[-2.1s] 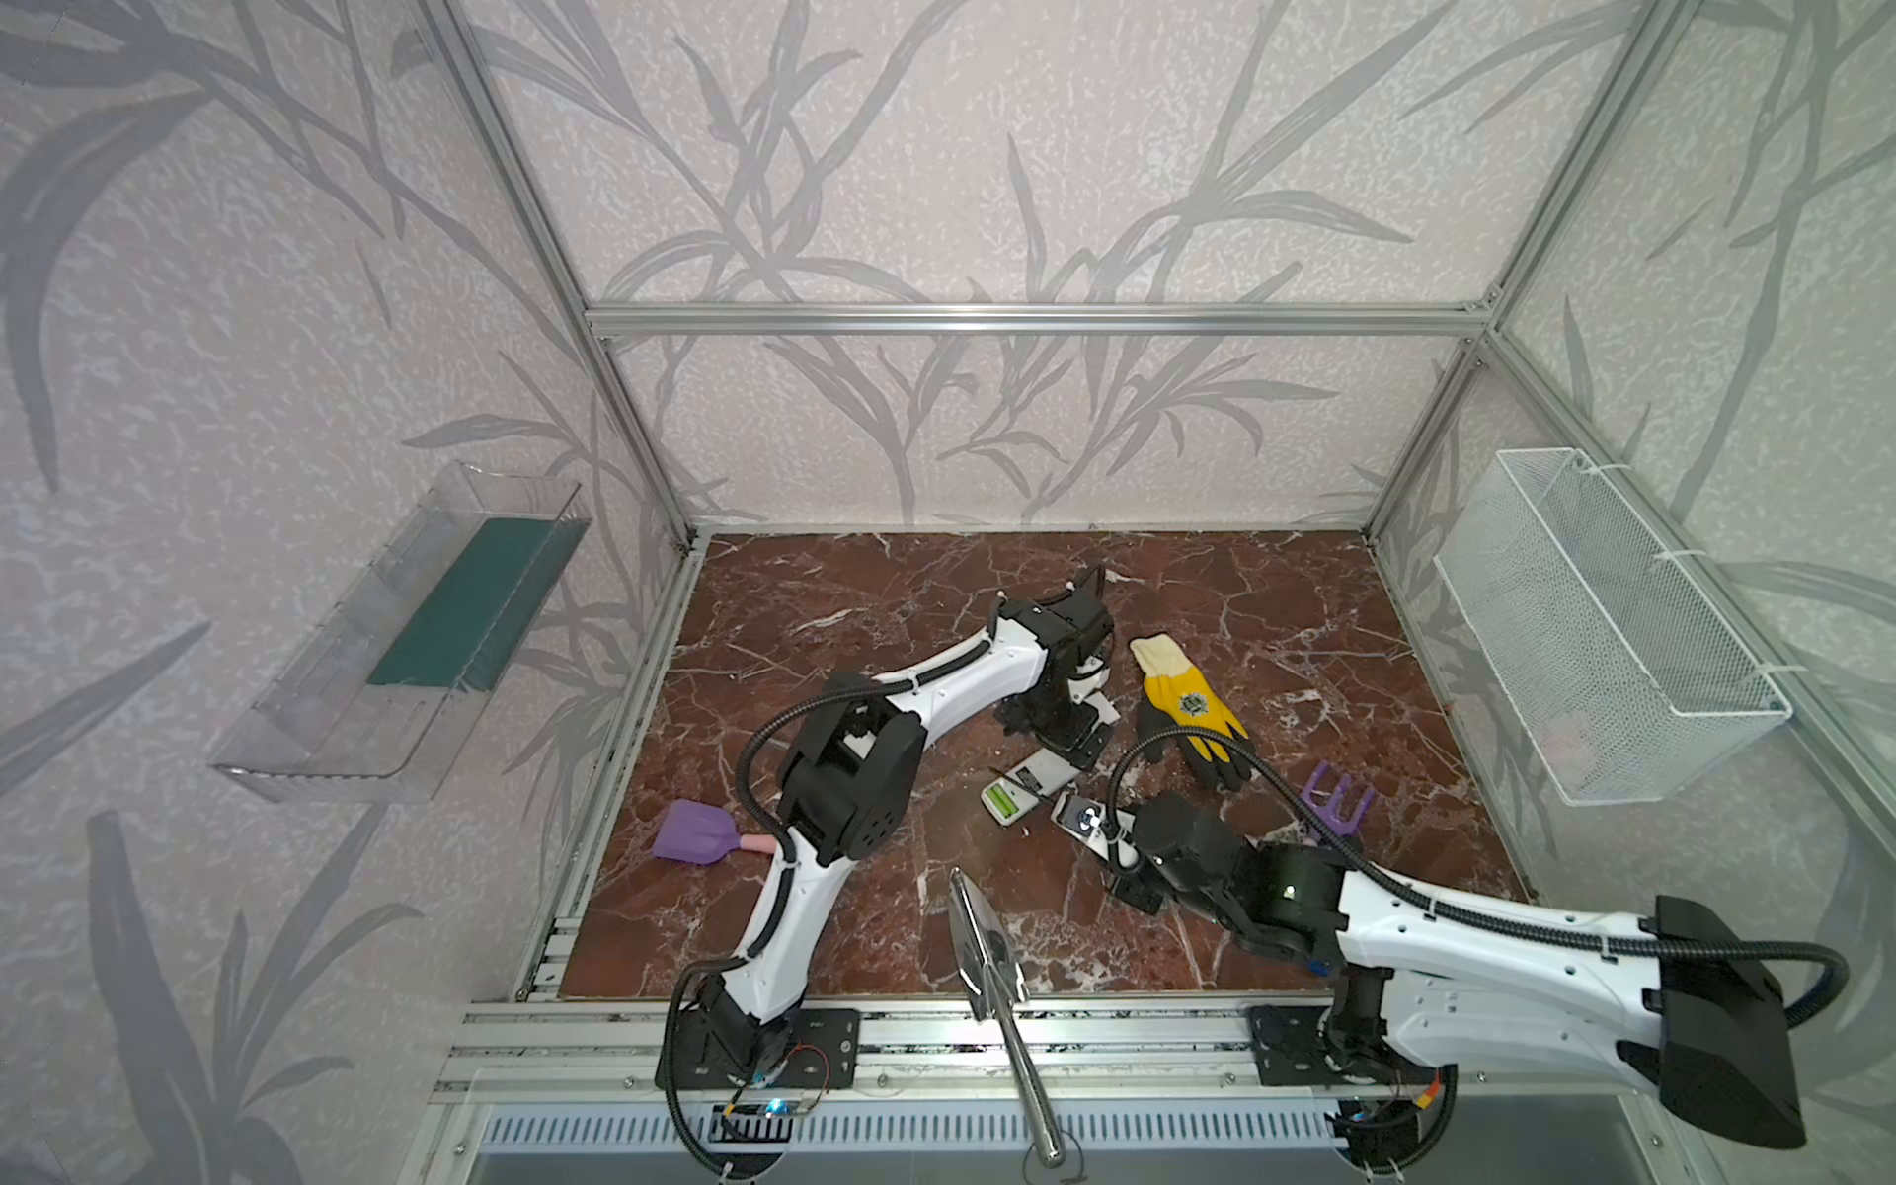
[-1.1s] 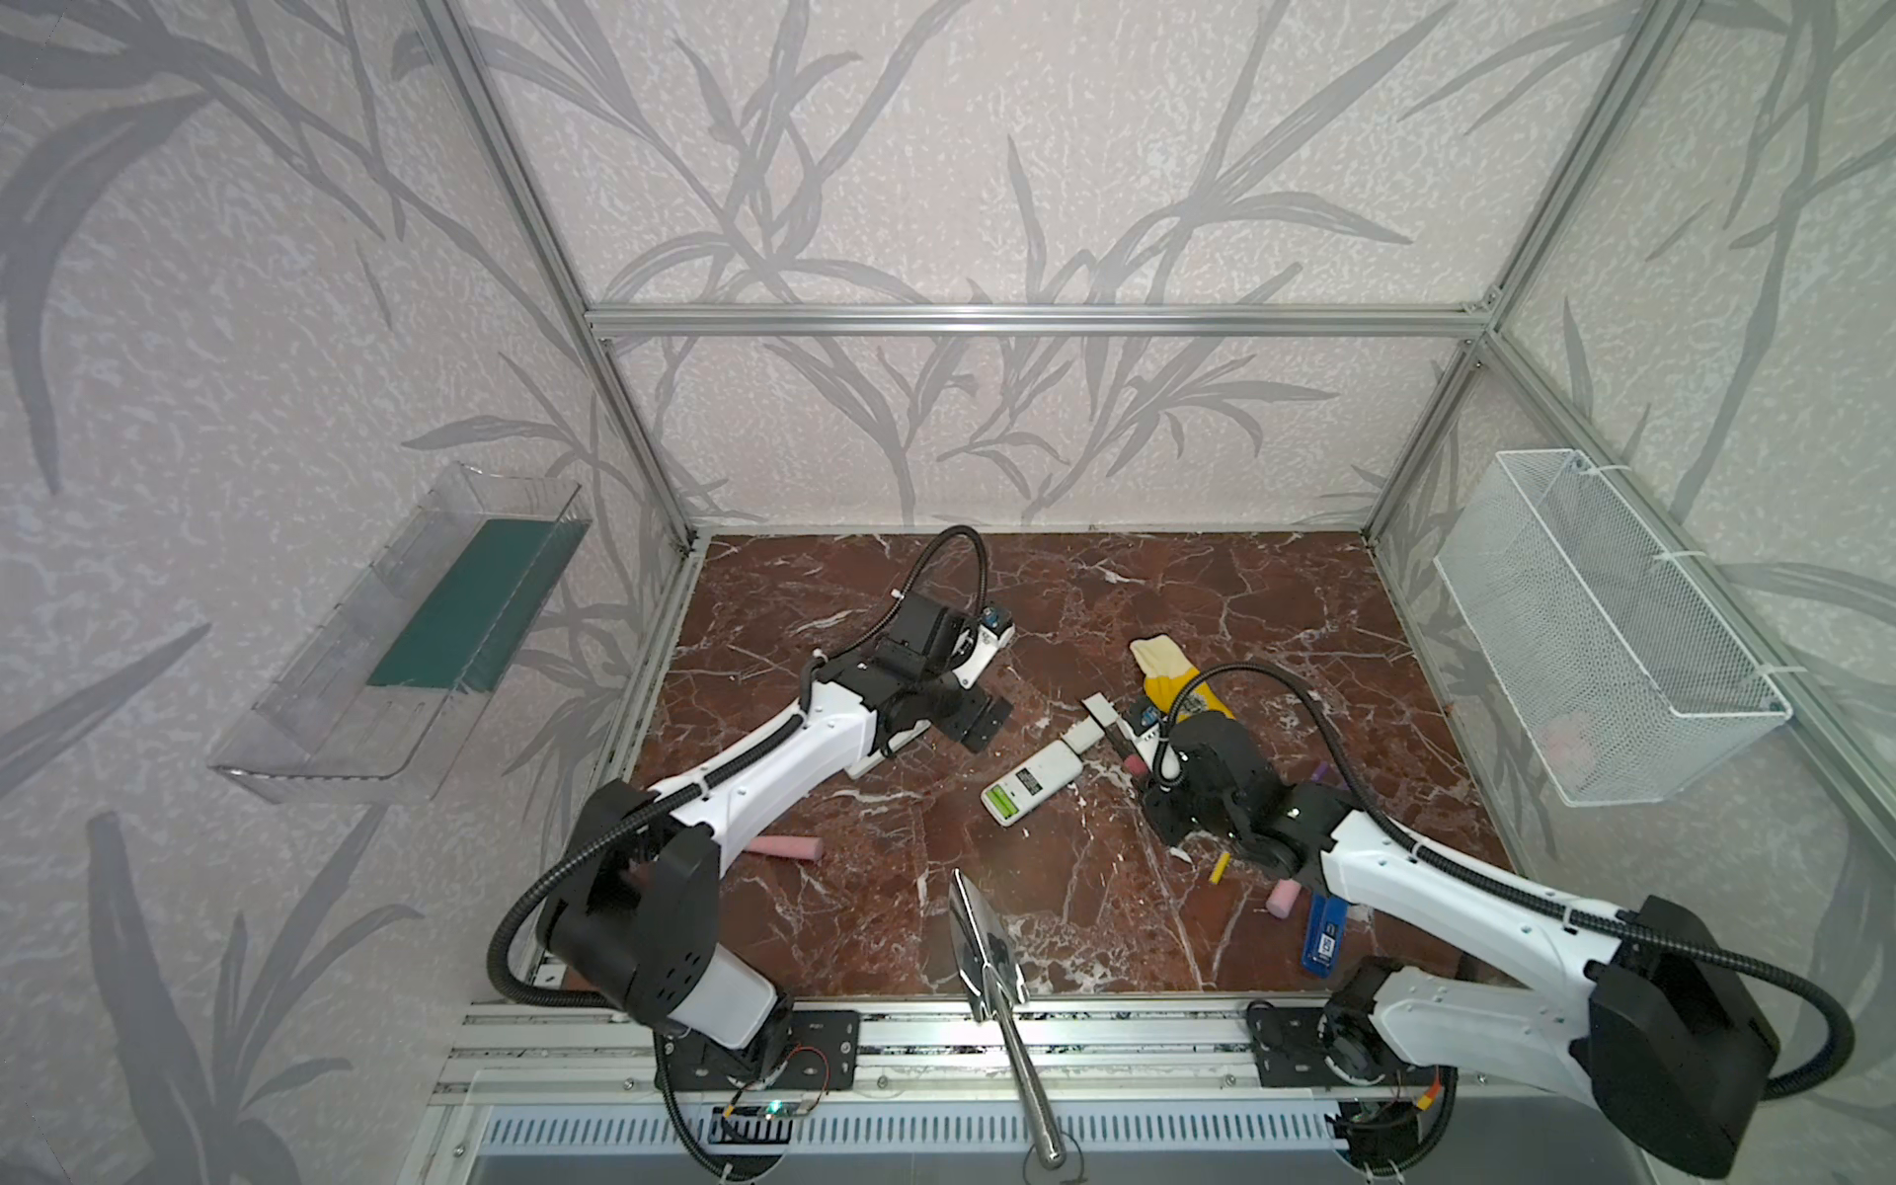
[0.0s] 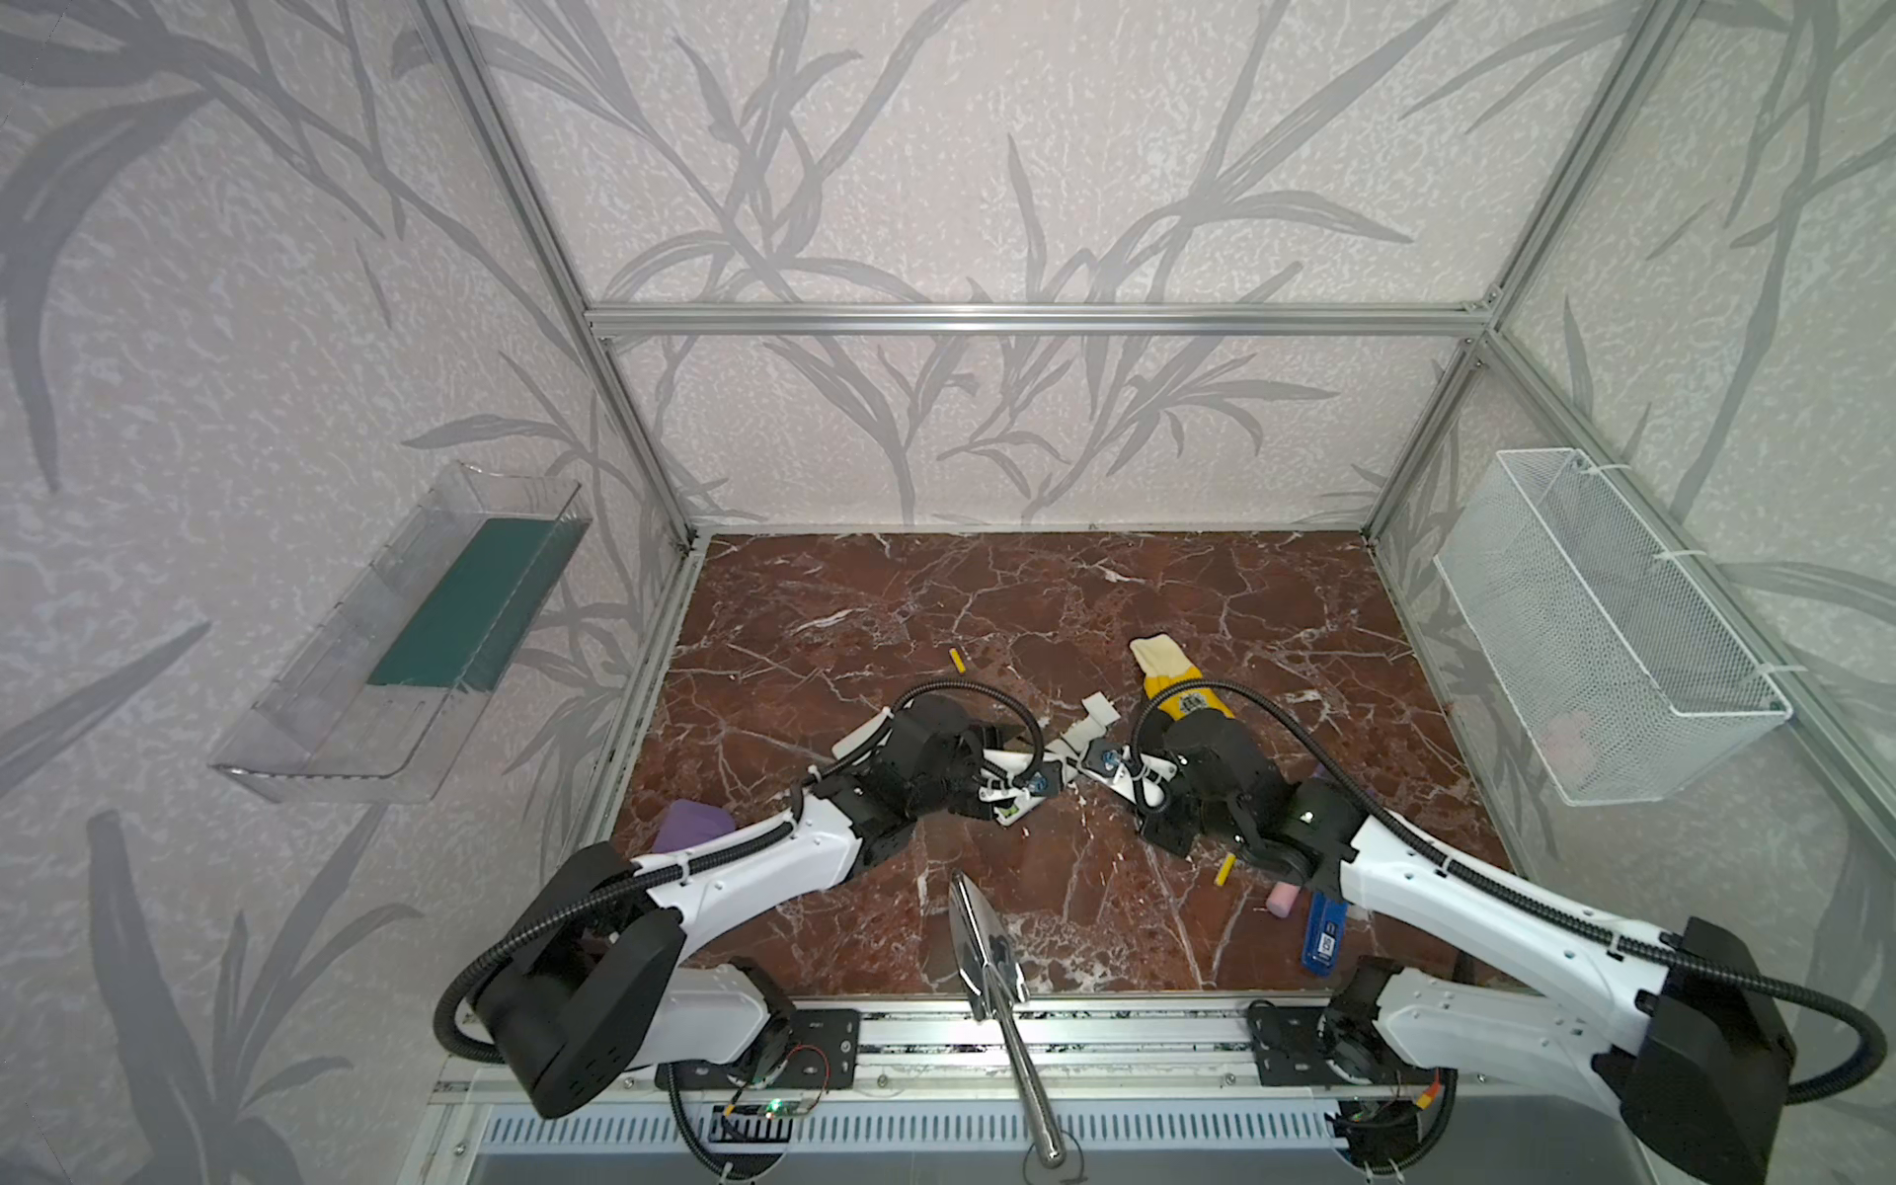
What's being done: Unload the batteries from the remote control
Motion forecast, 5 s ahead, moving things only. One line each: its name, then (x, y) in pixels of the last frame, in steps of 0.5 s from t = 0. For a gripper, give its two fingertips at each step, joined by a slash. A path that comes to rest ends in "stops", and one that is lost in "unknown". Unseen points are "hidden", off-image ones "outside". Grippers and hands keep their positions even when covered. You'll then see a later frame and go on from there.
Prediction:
robot's left gripper: (1023, 729)/(1026, 769) (1027, 738)/(1028, 742) (1023, 736)/(1023, 738) (1031, 720)/(1032, 722) (1033, 738)/(1034, 740) (1031, 739)/(1032, 742) (1031, 739)/(1031, 742) (1030, 739)/(1031, 741) (1031, 739)/(1031, 741) (1018, 702)/(1031, 753) (933, 624)/(987, 686)
robot's right gripper: (1115, 795)/(1120, 779) (1107, 791)/(1113, 774) (1098, 789)/(1109, 761) (1107, 779)/(1122, 735) (1106, 774)/(1114, 741) (1099, 762)/(1103, 745) (1096, 768)/(1103, 740) (1102, 769)/(1109, 742) (1098, 765)/(1102, 746) (1103, 766)/(1108, 748) (1121, 777)/(1126, 758)

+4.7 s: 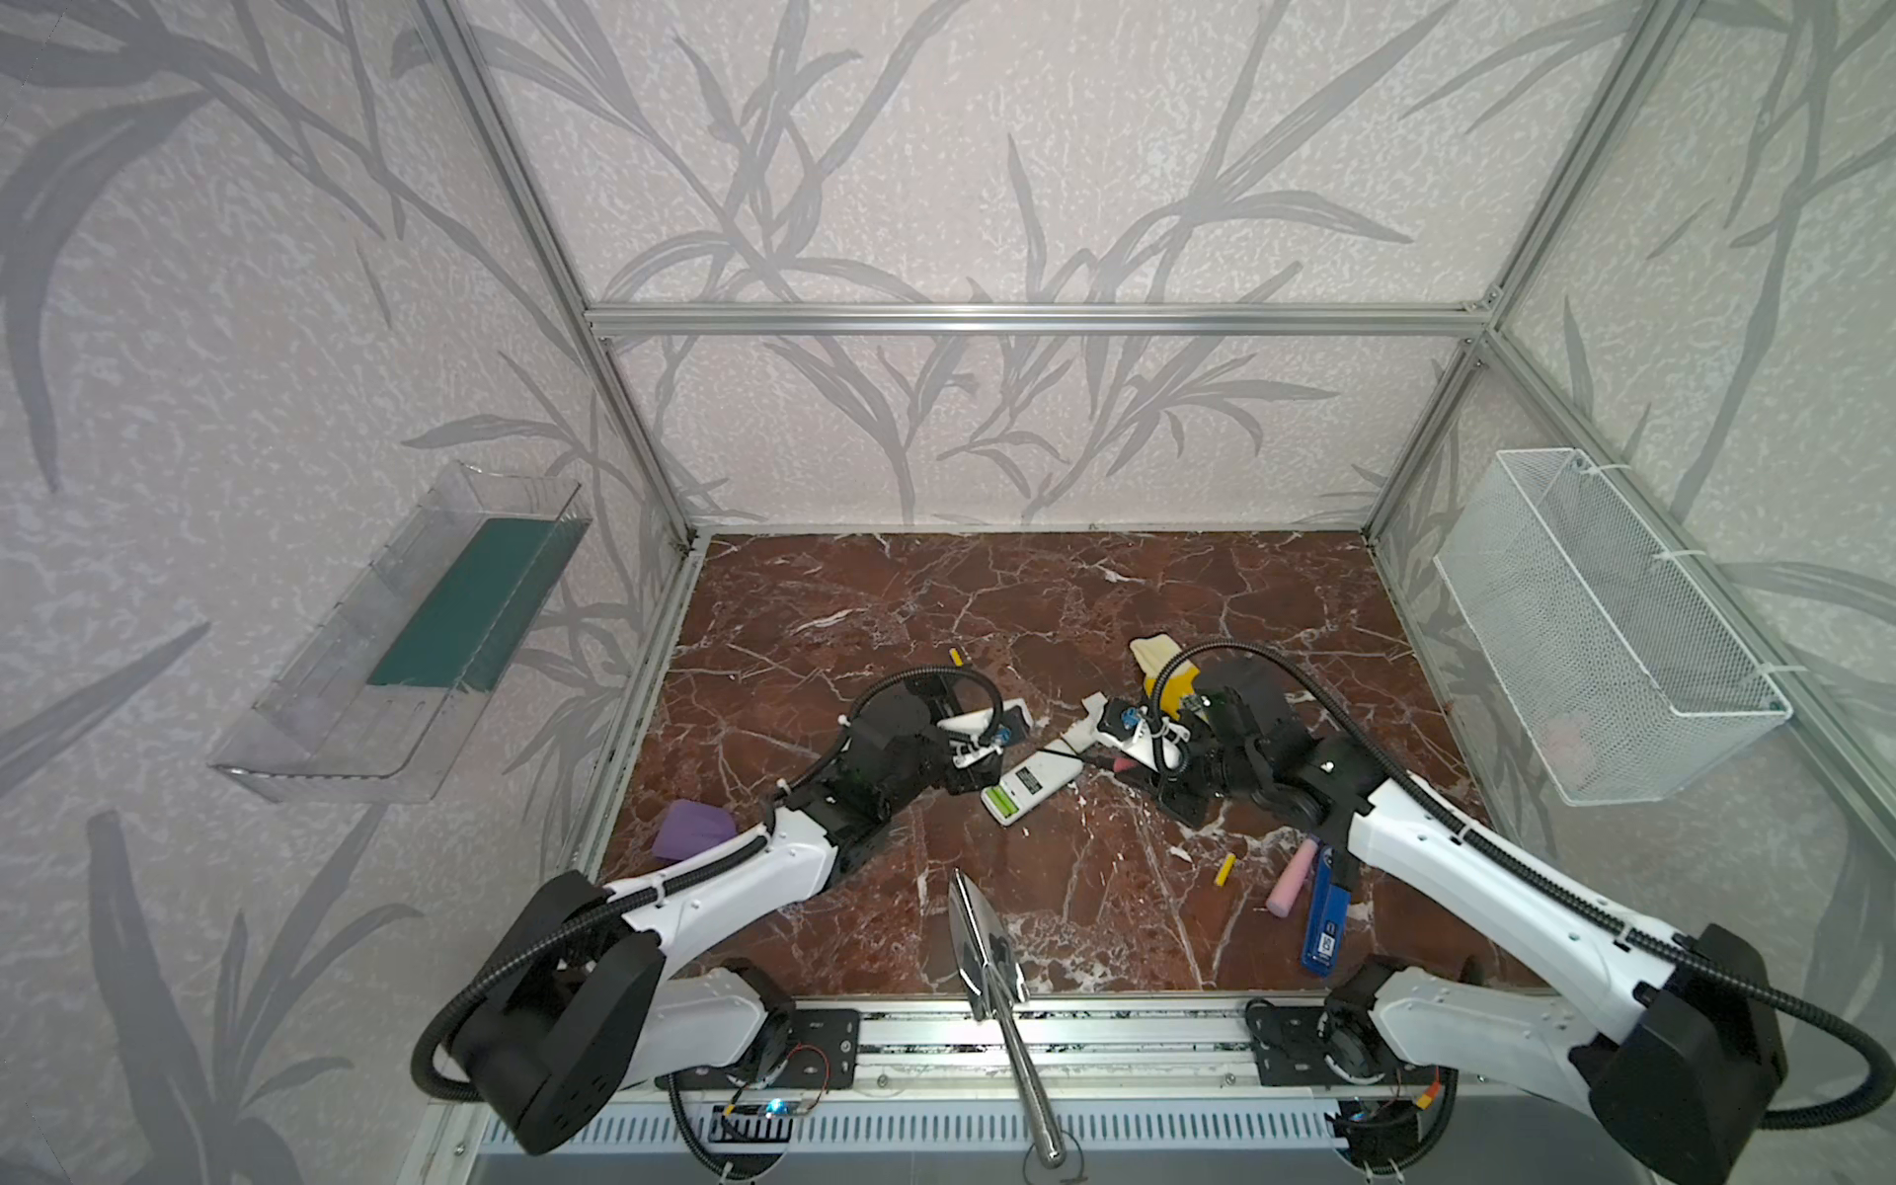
robot's left gripper: (969, 667)/(1002, 737) (945, 625)/(1000, 682) (985, 693)/(1024, 736) (1027, 738)/(1060, 780) (1027, 760)/(1056, 796) stops
robot's right gripper: (1118, 776)/(1124, 759) (1114, 790)/(1119, 771) (1098, 830)/(1100, 810) (1103, 841)/(1105, 821) (1101, 849)/(1103, 829) (1089, 848)/(1090, 828) stops

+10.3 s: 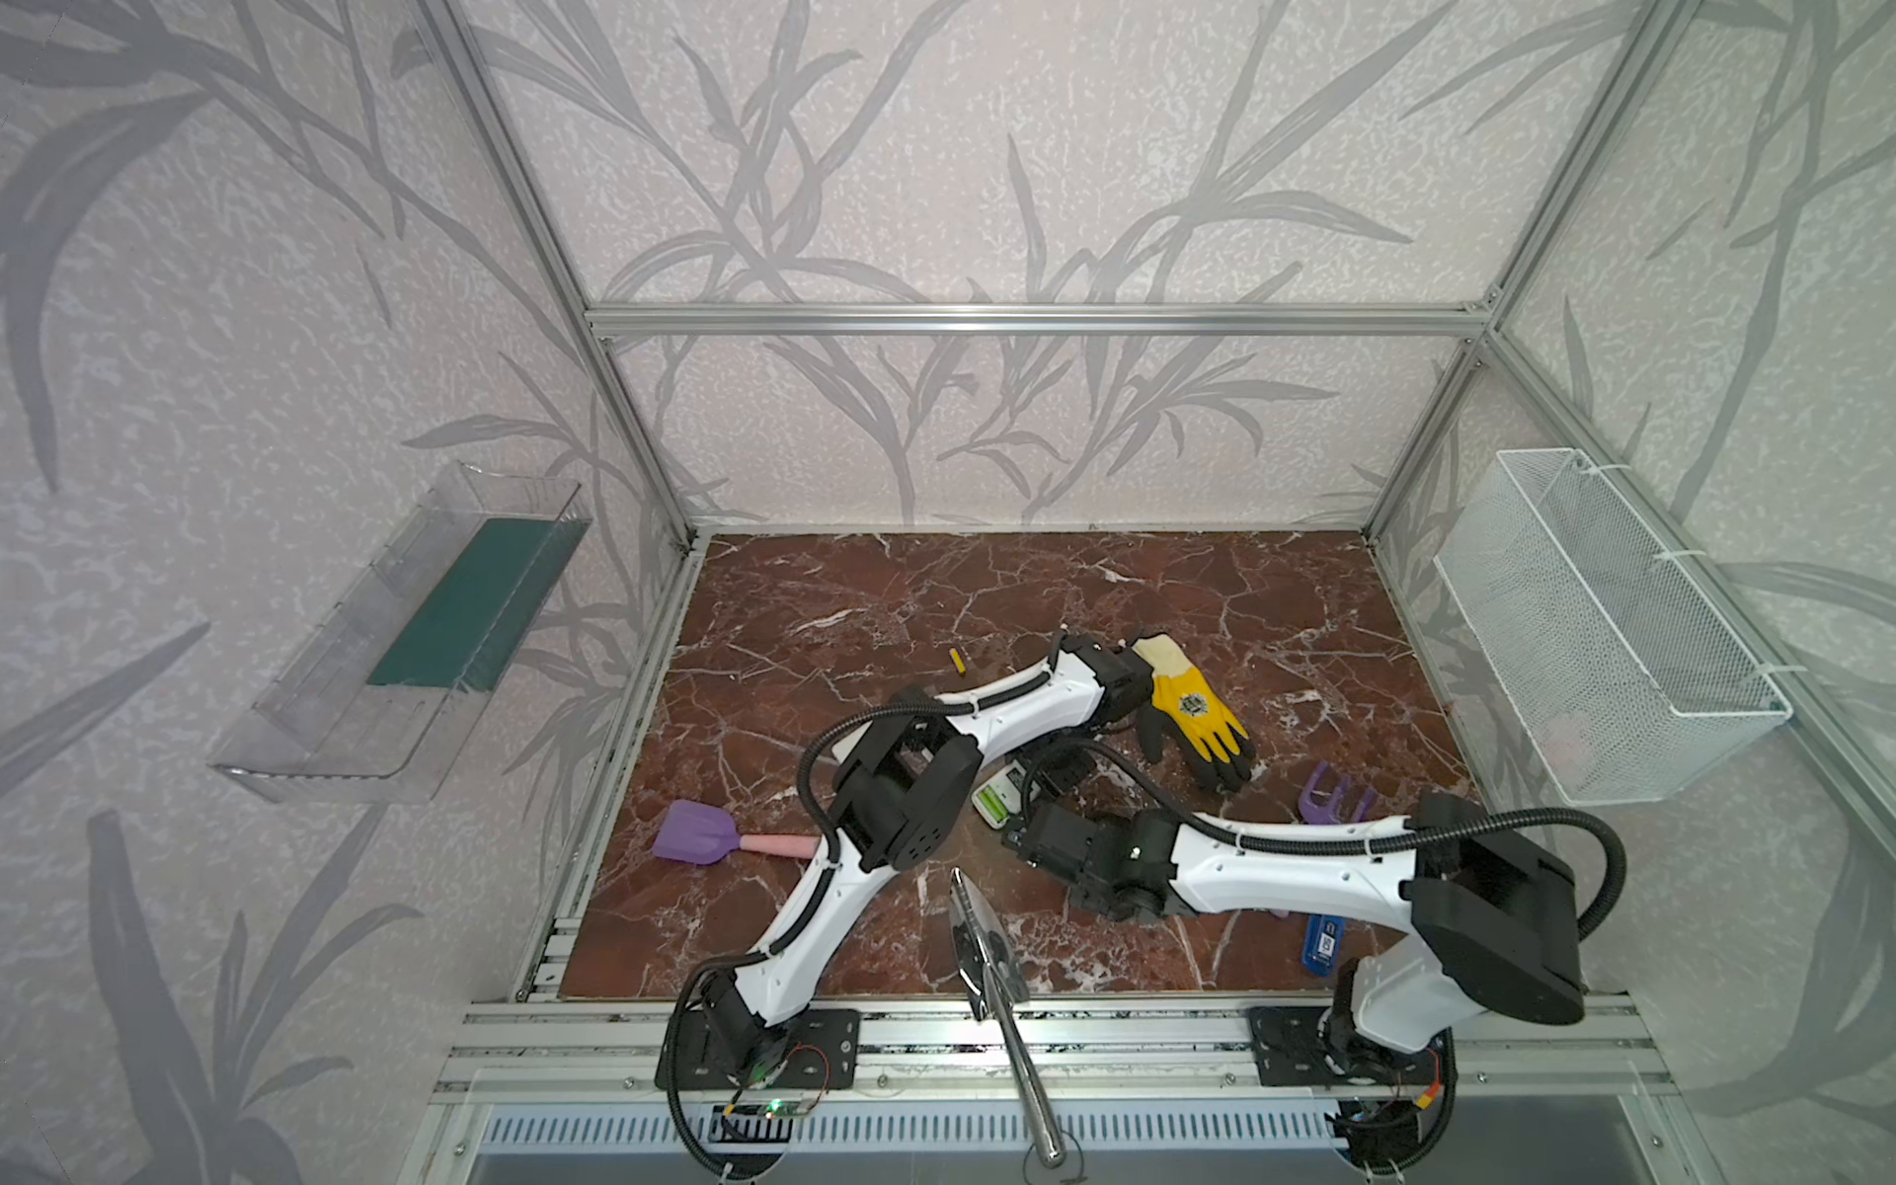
robot's left gripper: (1018, 771)/(1042, 799) (1016, 770)/(1041, 798) (1016, 770)/(1041, 798) (1016, 773)/(1042, 799) (1012, 777)/(1049, 802) (1022, 759)/(1084, 795) (1001, 735)/(1062, 767) (948, 719)/(1011, 747) (925, 727)/(989, 753) (913, 740)/(977, 767) (907, 725)/(967, 764)
robot's right gripper: (1091, 860)/(1096, 842) (1068, 846)/(1071, 828) (1089, 842)/(1091, 824) (1075, 846)/(1082, 829) (1097, 841)/(1107, 825) (1118, 837)/(1130, 822) (1124, 835)/(1136, 820) (1105, 861)/(1115, 845) (1095, 869)/(1107, 855) (1101, 887)/(1113, 873) (1104, 884)/(1116, 871)

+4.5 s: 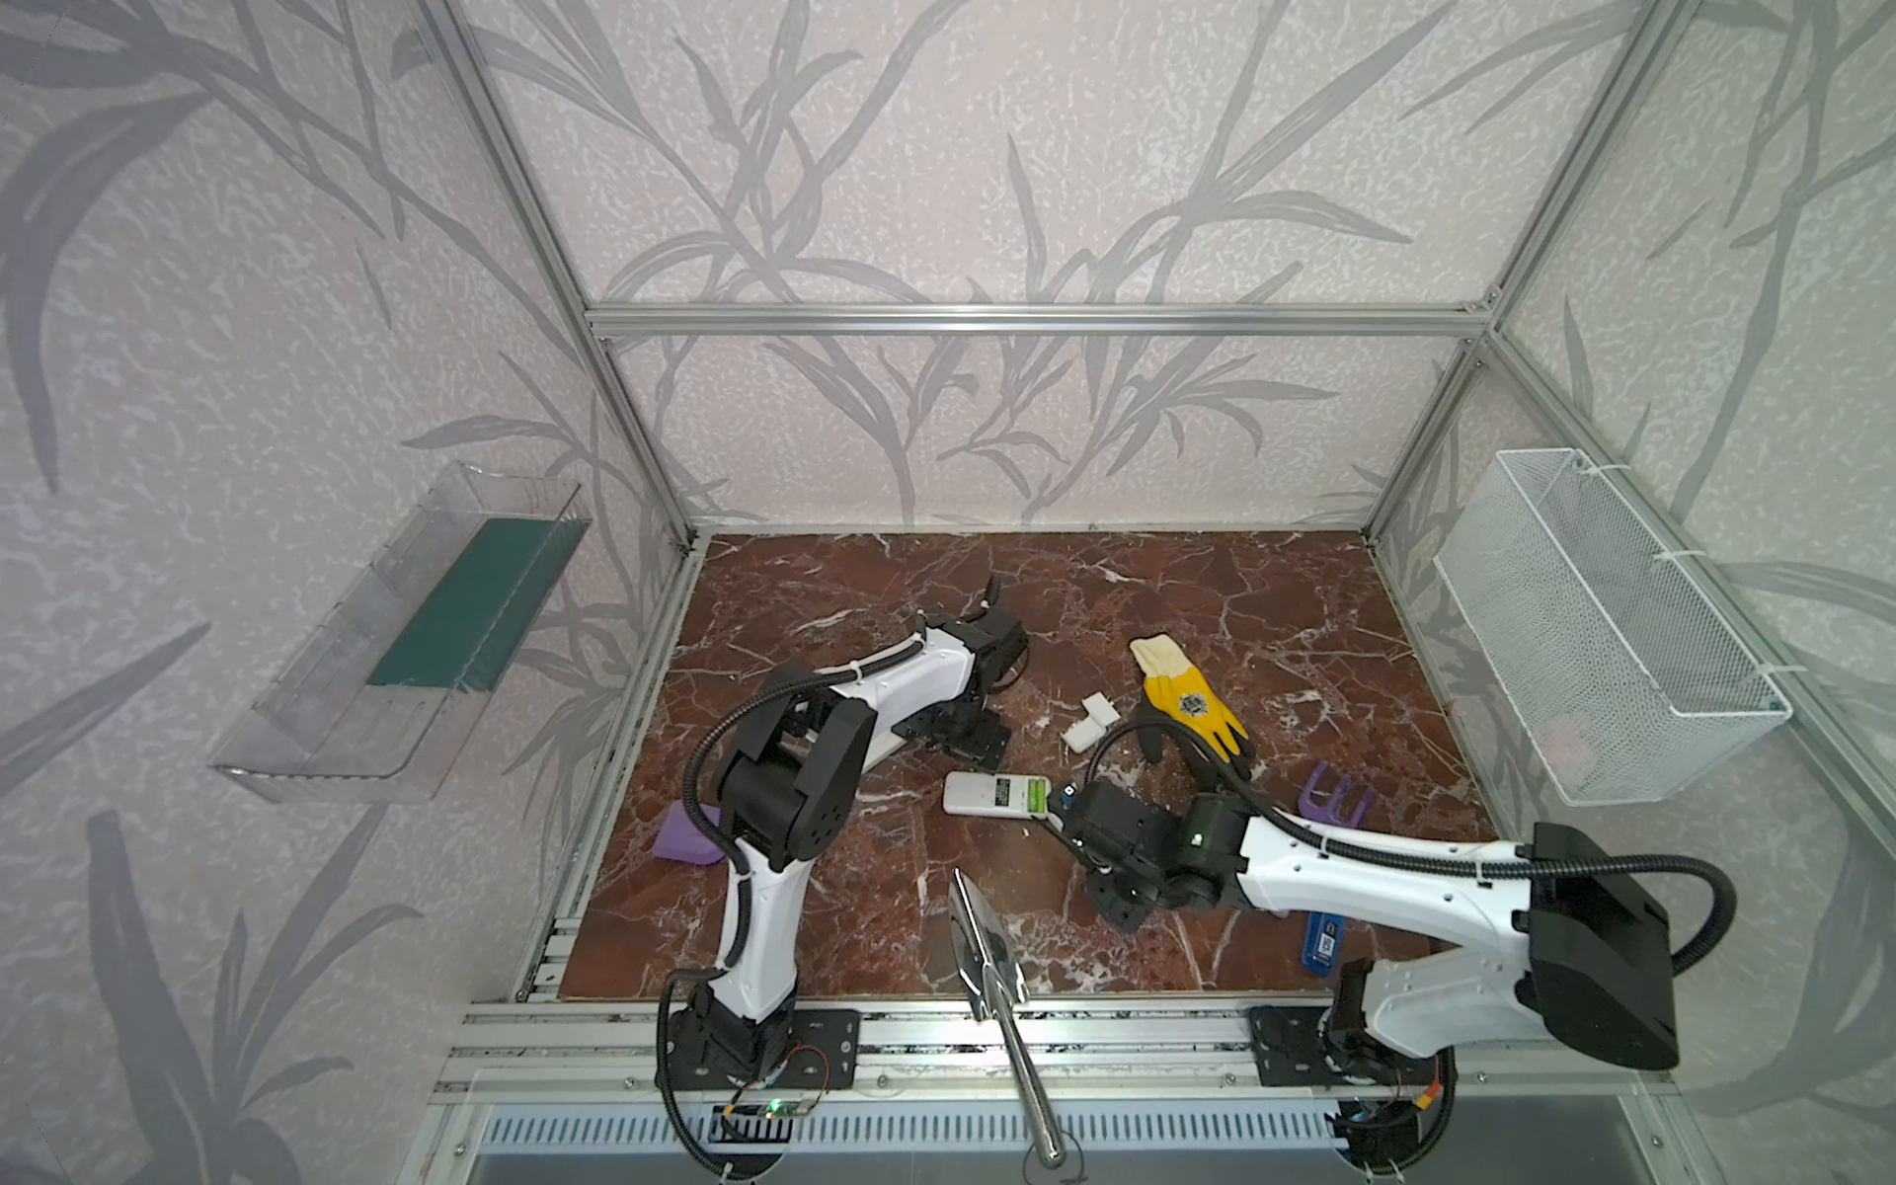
robot's left gripper: (913, 740)/(977, 767) (907, 725)/(967, 764) (923, 752)/(963, 810) (932, 773)/(961, 832) (952, 781)/(972, 831) (957, 790)/(970, 827) stops
robot's right gripper: (1101, 887)/(1113, 873) (1104, 884)/(1116, 871) (1101, 869)/(1113, 857) (1094, 872)/(1106, 860) (1093, 877)/(1105, 865) (1088, 867)/(1101, 856) (1087, 856)/(1100, 845) (1103, 837)/(1117, 827) (1087, 861)/(1100, 851) (1078, 868)/(1090, 859) (1071, 865)/(1084, 858)

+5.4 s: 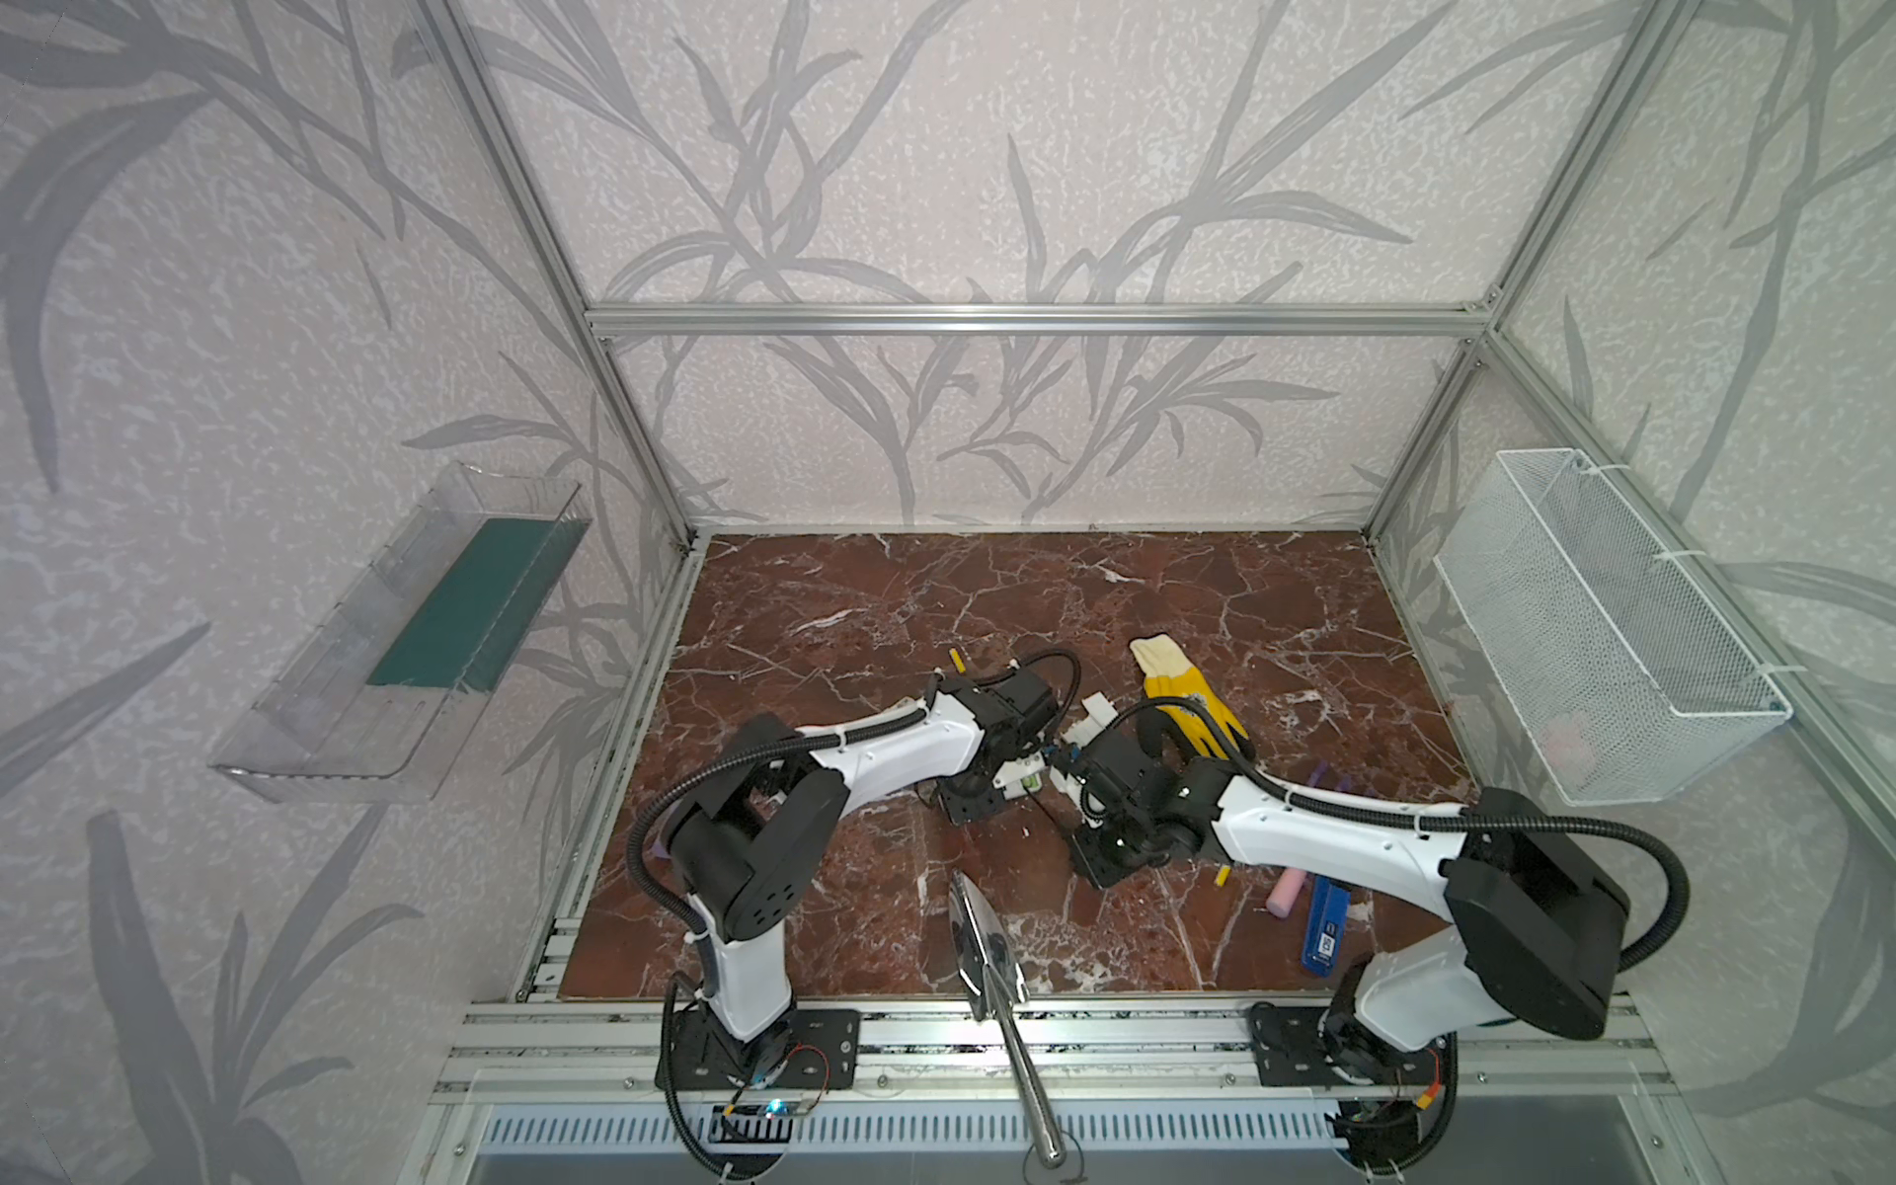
robot's right gripper: (1075, 864)/(1088, 857) (1076, 855)/(1090, 848) (1075, 854)/(1088, 847) (1080, 850)/(1094, 844) (1089, 848)/(1103, 842) (1090, 858)/(1103, 853) (1075, 857)/(1090, 854) (1069, 858)/(1083, 856) (1057, 852)/(1071, 852) stops

